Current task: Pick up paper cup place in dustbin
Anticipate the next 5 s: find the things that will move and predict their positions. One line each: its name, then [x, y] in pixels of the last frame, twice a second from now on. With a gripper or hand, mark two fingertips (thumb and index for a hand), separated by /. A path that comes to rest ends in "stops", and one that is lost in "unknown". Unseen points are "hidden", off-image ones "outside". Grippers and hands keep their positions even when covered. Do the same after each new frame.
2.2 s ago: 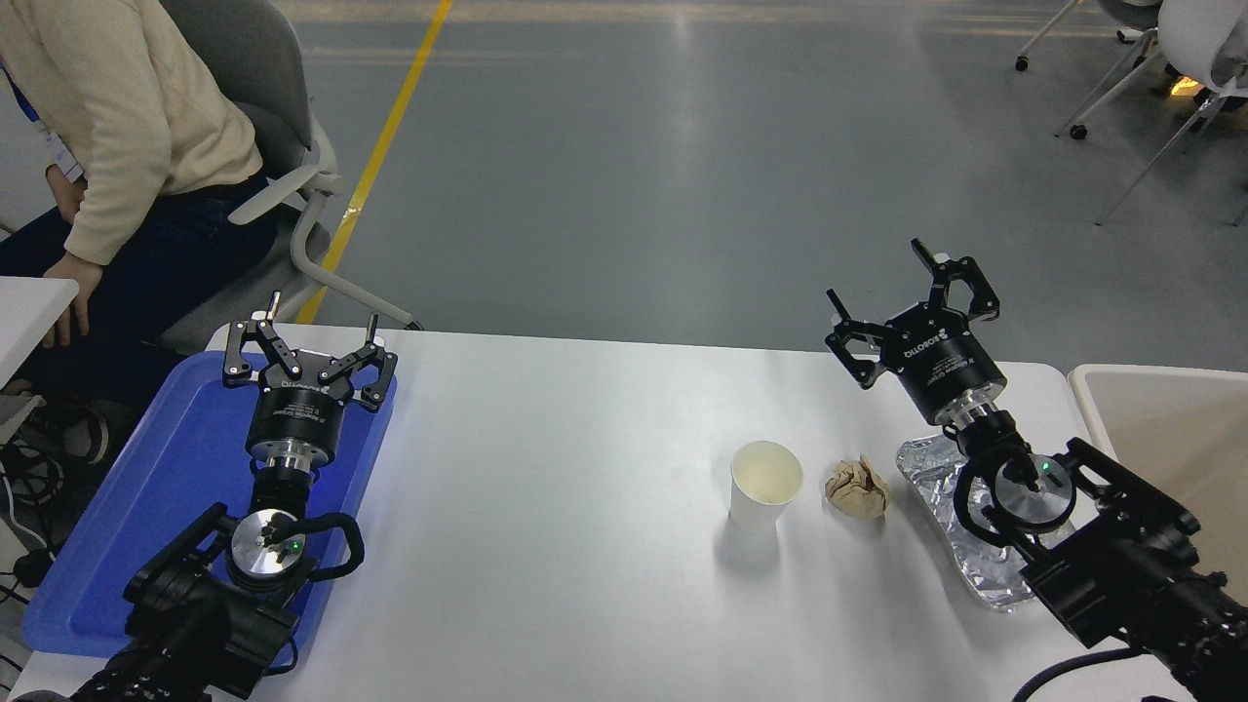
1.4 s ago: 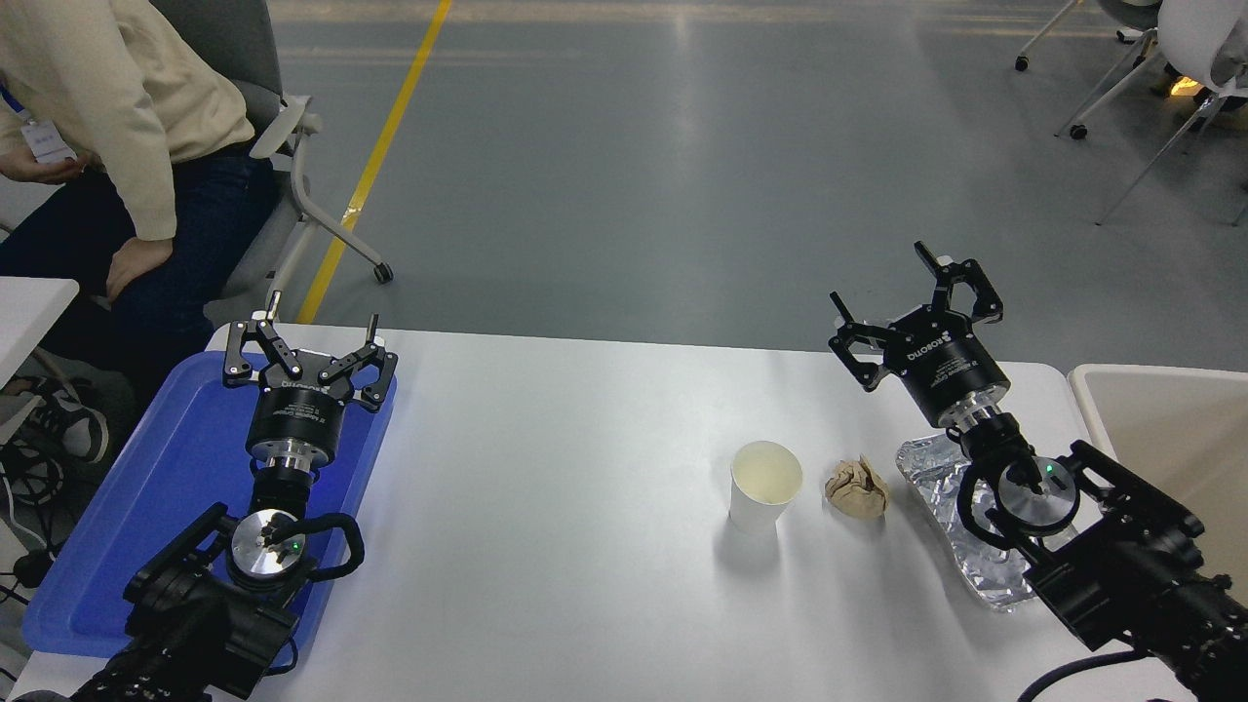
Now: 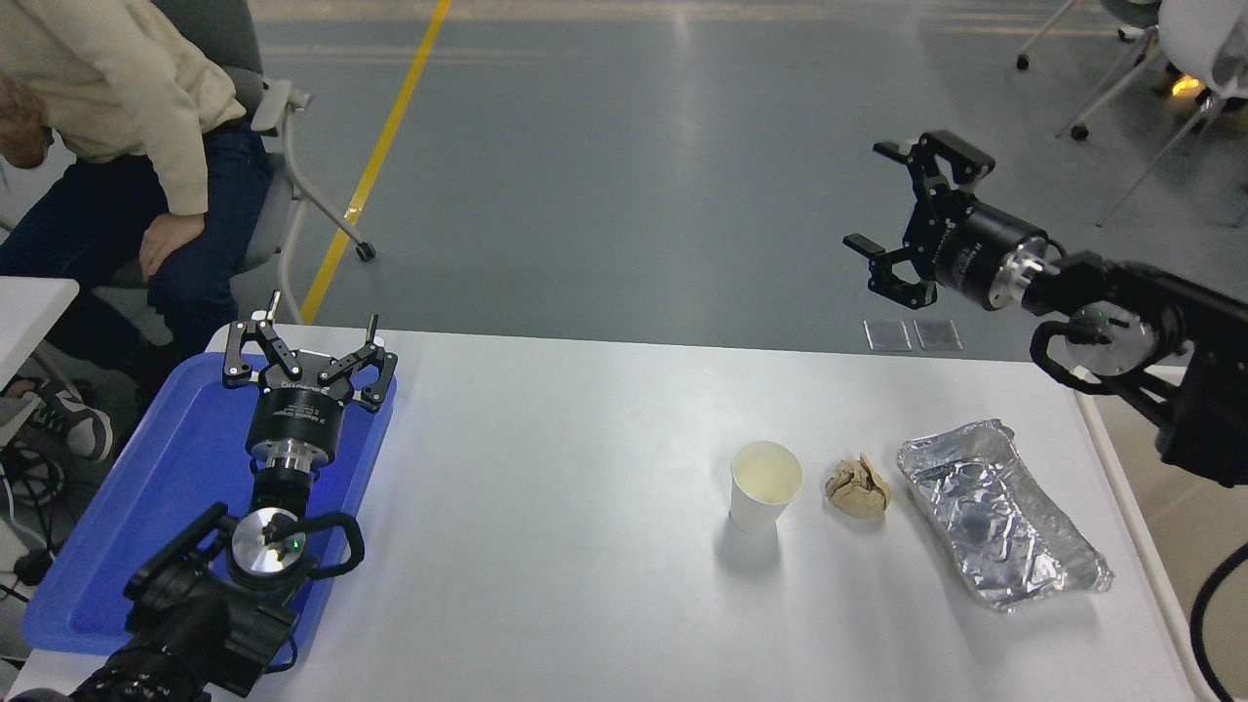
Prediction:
white paper cup: [764, 484] [764, 484] [764, 484] [764, 484] [764, 484] [764, 484] [764, 484] [764, 484] [764, 483] [757, 480] [754, 449]
human hand on the left: [43, 136]/[33, 160] [51, 144]/[63, 161] [62, 147]/[74, 163] [66, 144]/[83, 158] [65, 141]/[82, 155] [68, 131]/[85, 148] [73, 120]/[91, 136] [57, 118]/[77, 136] [63, 138]/[84, 159] [64, 148]/[84, 164] [63, 137]/[86, 157]
robot's right gripper: [869, 155]/[848, 239] [842, 237]/[879, 302] [838, 381]/[913, 408] [841, 441]/[930, 443] [822, 467]/[916, 455] [770, 441]/[861, 427] [737, 432]/[816, 419] [741, 459]/[811, 445] [767, 472]/[794, 466] [783, 470]/[783, 470] [780, 451]/[780, 451]

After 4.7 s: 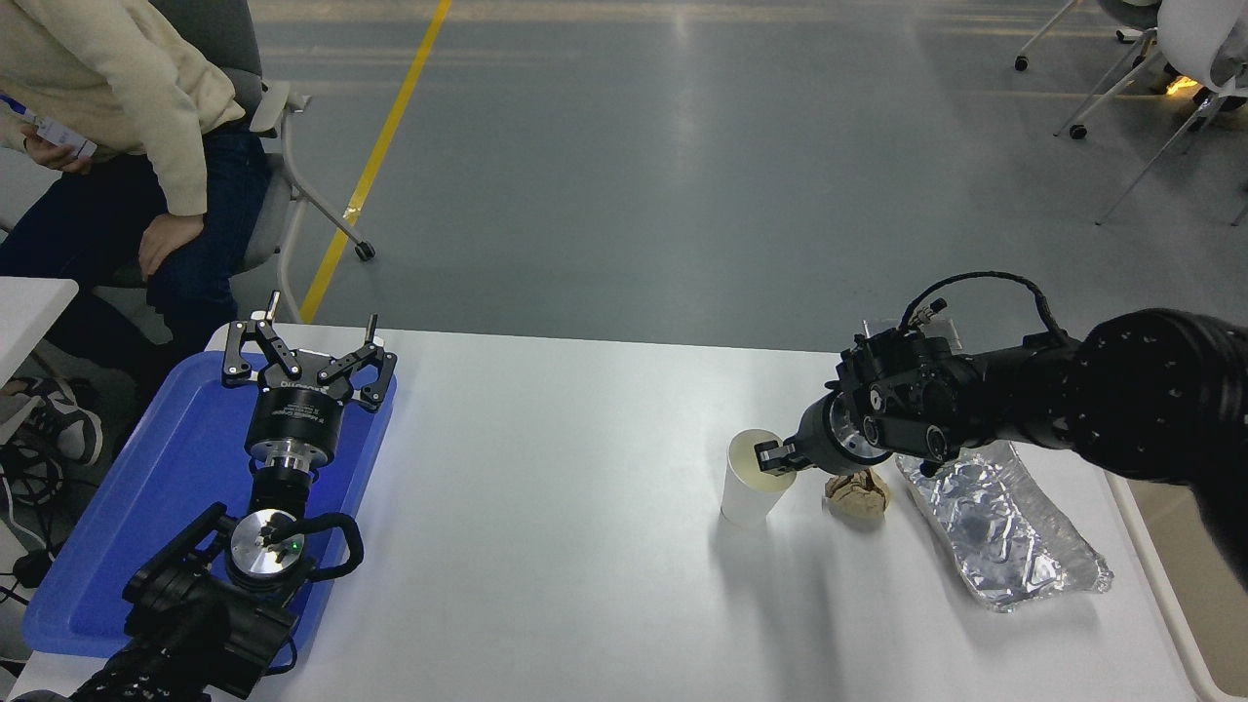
white paper cup: [757, 476] [753, 428] [772, 343] [791, 308] [870, 293] [1068, 304] hidden hidden hidden [1236, 504] [1208, 524]
human hand on the left: [64, 148]/[86, 162] [62, 127]/[86, 152] [70, 142]/[99, 156] [64, 121]/[97, 146] [62, 127]/[96, 146] [62, 121]/[88, 144] [73, 122]/[106, 142] [79, 124]/[115, 141] [79, 128]/[112, 144] [81, 134]/[116, 150] [79, 139]/[111, 150]
robot's right gripper: [782, 467]/[782, 467] [779, 413]/[779, 413] [802, 331]/[802, 331] [822, 294]/[822, 294] [901, 279]/[901, 279] [1112, 296]/[1112, 296] outside outside outside outside [1227, 513]/outside

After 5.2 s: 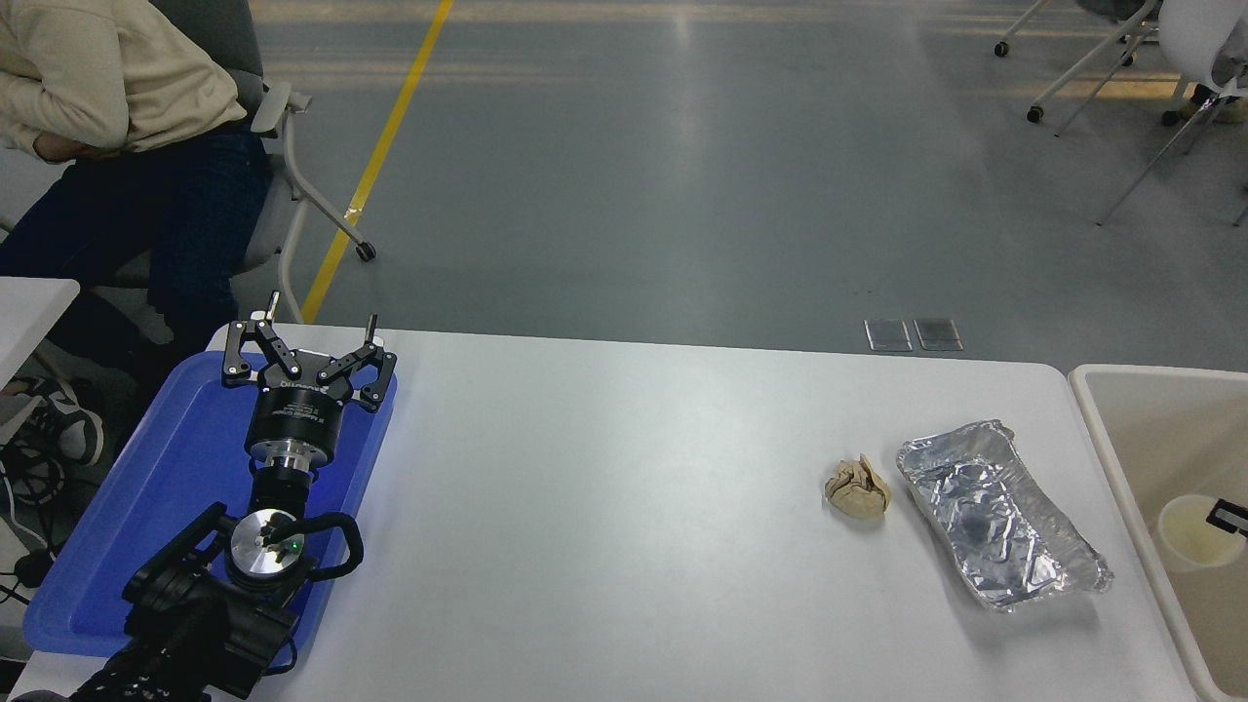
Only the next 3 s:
human hand on the left: [78, 140]/[109, 150] [78, 140]/[109, 150] [78, 140]/[109, 150] [77, 136]/[109, 146] [76, 124]/[110, 133] [76, 102]/[109, 110] [68, 92]/[101, 99]
robot's right gripper: [1220, 507]/outside [1205, 445]/outside [1155, 364]/[1243, 395] [1031, 352]/[1117, 364] [915, 364]/[1002, 368] [836, 411]/[926, 412] [752, 459]/[846, 453]

